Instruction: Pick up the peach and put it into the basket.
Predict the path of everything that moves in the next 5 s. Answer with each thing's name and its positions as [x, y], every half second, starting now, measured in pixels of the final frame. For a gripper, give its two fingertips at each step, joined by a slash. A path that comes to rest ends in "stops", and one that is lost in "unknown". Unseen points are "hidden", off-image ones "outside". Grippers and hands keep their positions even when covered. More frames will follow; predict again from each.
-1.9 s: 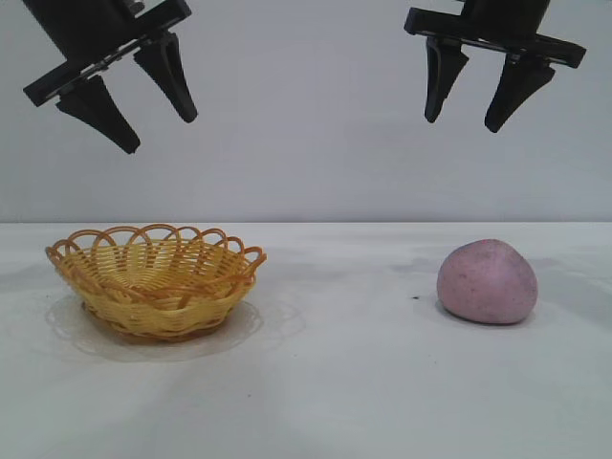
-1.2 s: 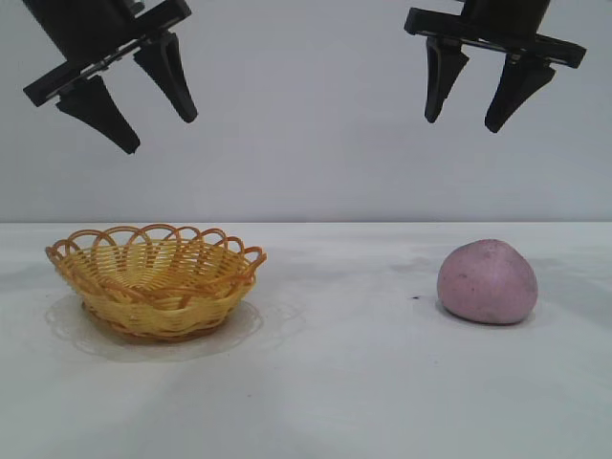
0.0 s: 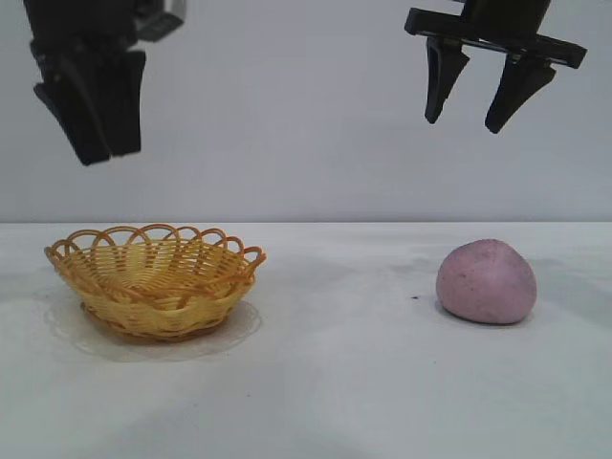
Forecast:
yellow wicker basket: [156, 282] [156, 282] [156, 282] [197, 245] [255, 165] [277, 236] [288, 272] [294, 272] stops
left gripper: [95, 161]/[127, 152] [107, 220]/[135, 220] [107, 247]/[122, 251] [122, 196]/[133, 200] [150, 139]/[167, 134] [159, 226]/[178, 219] [159, 257]/[197, 238] [140, 249]/[223, 204] [72, 201]/[100, 187] outside outside

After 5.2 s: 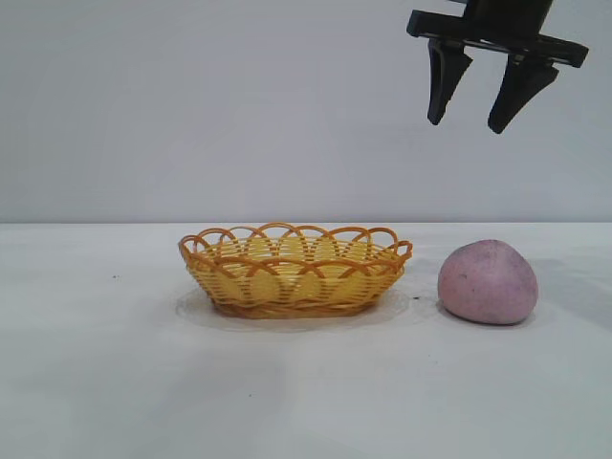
pink peach: [487, 282] [487, 282] [487, 282] [487, 282] [487, 282] [487, 282] [487, 282] [487, 282] [488, 287] [411, 229] [334, 171]
right gripper: [434, 123]/[496, 132] [436, 124]/[497, 133] [441, 119]/[503, 128] [465, 75]/[526, 82] [476, 31]/[541, 43] [474, 20]/[542, 39] [507, 89]/[583, 111] [482, 202]/[541, 211] [487, 279]/[527, 277] [413, 218]/[446, 212] [338, 157]/[364, 147]

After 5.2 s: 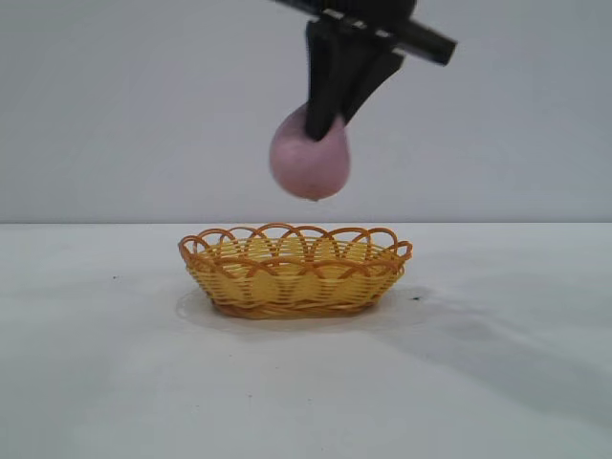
pink peach: [310, 152] [290, 219] [299, 258] stops
right gripper: [315, 138]/[338, 126] [283, 196]/[316, 192] [282, 204]/[339, 209] [336, 155]/[415, 156] [507, 141]/[559, 141] [594, 94]/[610, 94] outside outside outside outside outside

